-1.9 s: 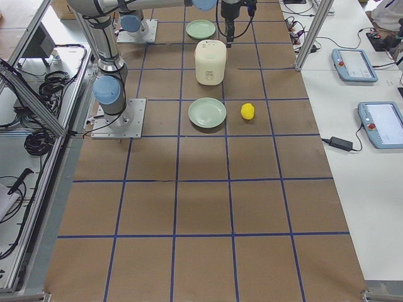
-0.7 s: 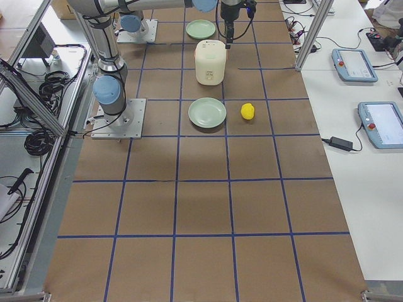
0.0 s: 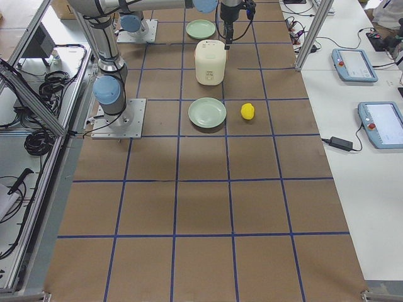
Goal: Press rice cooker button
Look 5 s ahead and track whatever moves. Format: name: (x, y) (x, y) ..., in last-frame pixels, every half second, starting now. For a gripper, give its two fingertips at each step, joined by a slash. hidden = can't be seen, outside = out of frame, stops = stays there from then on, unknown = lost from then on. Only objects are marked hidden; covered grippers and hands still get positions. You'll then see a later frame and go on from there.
black robot gripper: (227, 50)/(227, 48) (224, 49)/(225, 48) (218, 48)/(218, 46) (214, 48)/(215, 46) (212, 51)/(213, 49) (211, 54)/(212, 52) stops

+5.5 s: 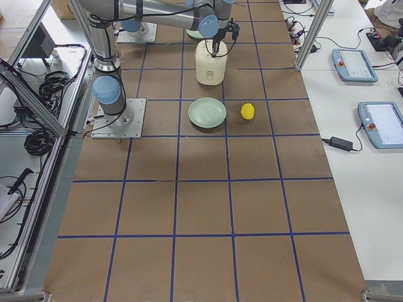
cream rice cooker: (211, 62) (210, 62) (210, 61) (210, 59) (210, 56) (210, 54) stops
black robot gripper: (213, 57)/(214, 55) (214, 56)/(215, 54) (216, 47)/(217, 45) (218, 47)/(219, 45) (220, 49)/(221, 47) (222, 52)/(222, 50) (223, 53)/(224, 51) stops

